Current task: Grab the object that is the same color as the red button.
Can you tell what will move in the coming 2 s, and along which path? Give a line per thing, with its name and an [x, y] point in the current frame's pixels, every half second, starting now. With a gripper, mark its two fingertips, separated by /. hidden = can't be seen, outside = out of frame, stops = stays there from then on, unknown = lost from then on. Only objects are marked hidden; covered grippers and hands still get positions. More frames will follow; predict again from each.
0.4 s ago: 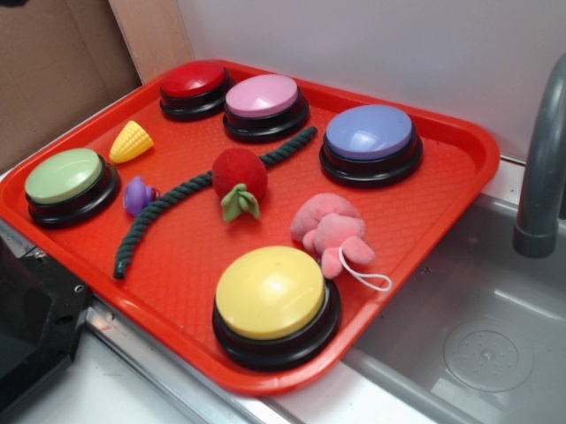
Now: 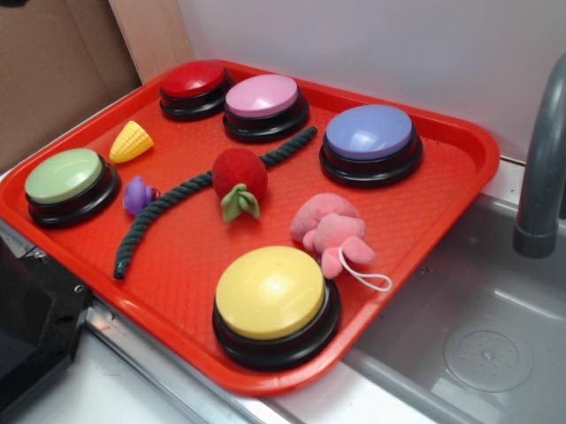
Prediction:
robot's right gripper: outside/[24, 10] [40, 52]/[108, 45] [135, 124]/[211, 106] [197, 183]/[266, 166] [225, 200]/[284, 188]

